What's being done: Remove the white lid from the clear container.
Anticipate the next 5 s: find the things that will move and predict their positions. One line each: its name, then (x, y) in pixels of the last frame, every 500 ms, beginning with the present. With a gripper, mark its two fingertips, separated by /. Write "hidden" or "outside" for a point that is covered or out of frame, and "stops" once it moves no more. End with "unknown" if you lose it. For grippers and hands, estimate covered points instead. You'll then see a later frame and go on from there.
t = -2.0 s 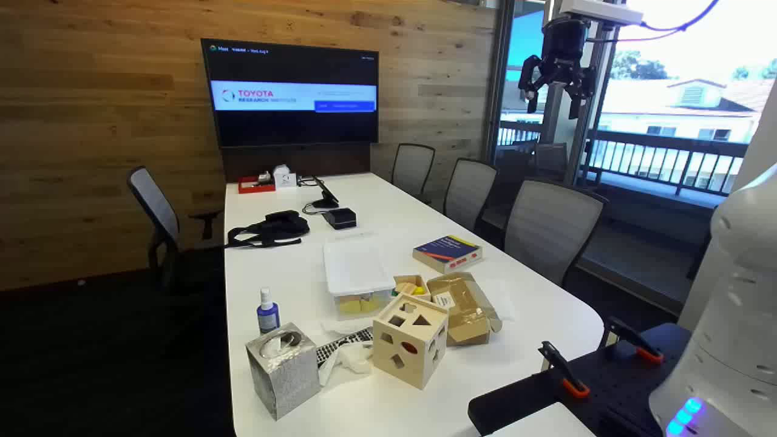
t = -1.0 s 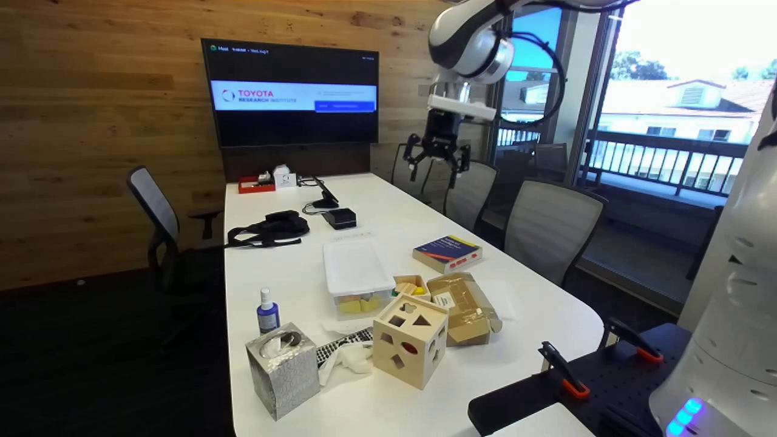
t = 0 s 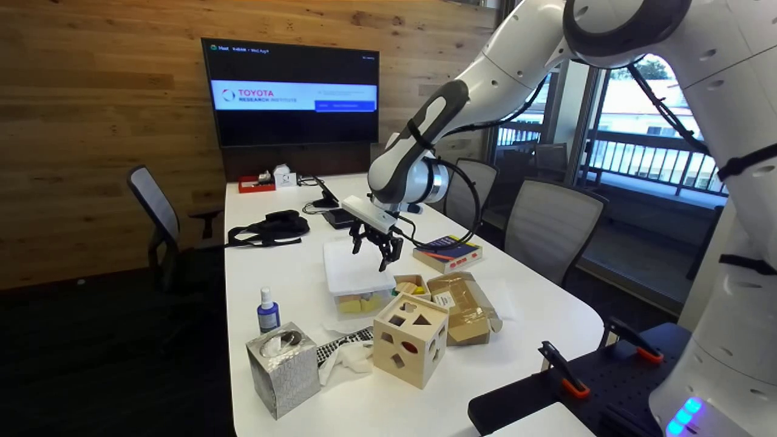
white plastic lid: (357, 263) (357, 263) (357, 263) (356, 263) (352, 261) (346, 261) (339, 262) stops
clear container with colorful blocks: (358, 279) (358, 279) (358, 279) (357, 279) (354, 277) (347, 277) (341, 277) stops
gripper: (381, 269)/(357, 253) (377, 281)/(357, 263) (371, 290)/(353, 273) (368, 296)/(350, 279) (361, 291)/(352, 282) (359, 288)/(352, 280) (358, 286)/(350, 278) (352, 277)/(344, 270) (346, 266)/(337, 260) (355, 266)/(340, 257) (364, 274)/(340, 263)

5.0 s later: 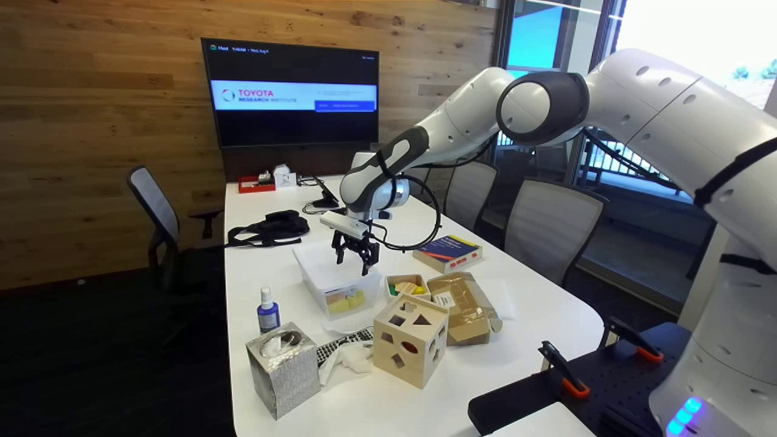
white plastic lid: (336, 263) (336, 263) (336, 264) (321, 263) (315, 262) (317, 261) (312, 266) stops
gripper: (364, 274)/(340, 263) (360, 280)/(337, 270) (356, 285)/(338, 277) (344, 282)/(339, 281) (340, 285)/(340, 285) (334, 290)/(334, 290) (326, 286)/(325, 286) (323, 287)/(323, 287) (319, 287)/(319, 287) (315, 289)/(315, 289) (311, 290)/(311, 290)

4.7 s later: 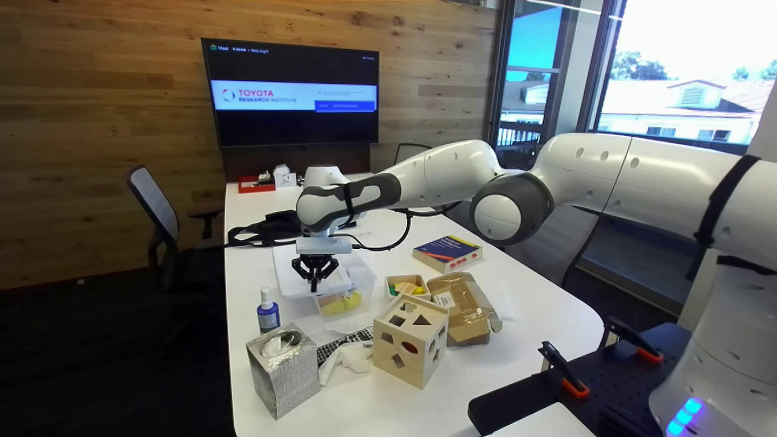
white plastic lid: (311, 268) (310, 268) (310, 267) (310, 267) (310, 267) (310, 267) (310, 267) (305, 267) (301, 267) (300, 267) (289, 269)
gripper: (313, 290)/(313, 290) (310, 291)/(309, 291) (301, 294)/(301, 294) (295, 284)/(295, 284) (324, 261)/(324, 261) (353, 260)/(352, 260) (355, 273)/(355, 273) (343, 281)/(343, 281) (338, 277)/(338, 276) (339, 278)/(338, 278) (329, 280)/(329, 280)

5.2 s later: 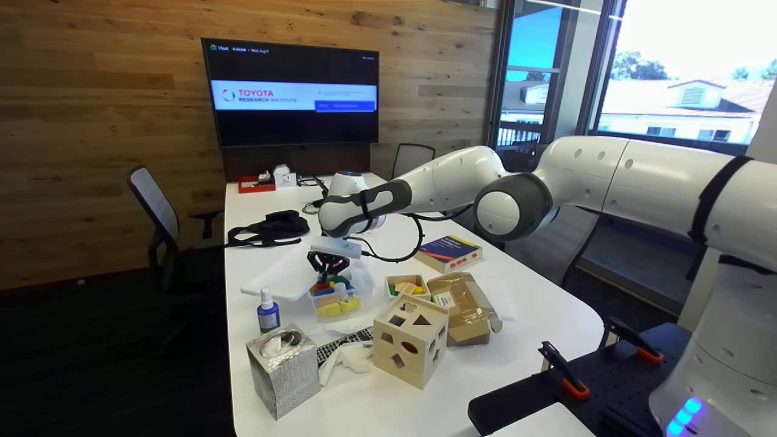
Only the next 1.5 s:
gripper: (323, 282)/(323, 282) (320, 281)/(320, 281) (334, 271)/(334, 271) (347, 266)/(337, 265)

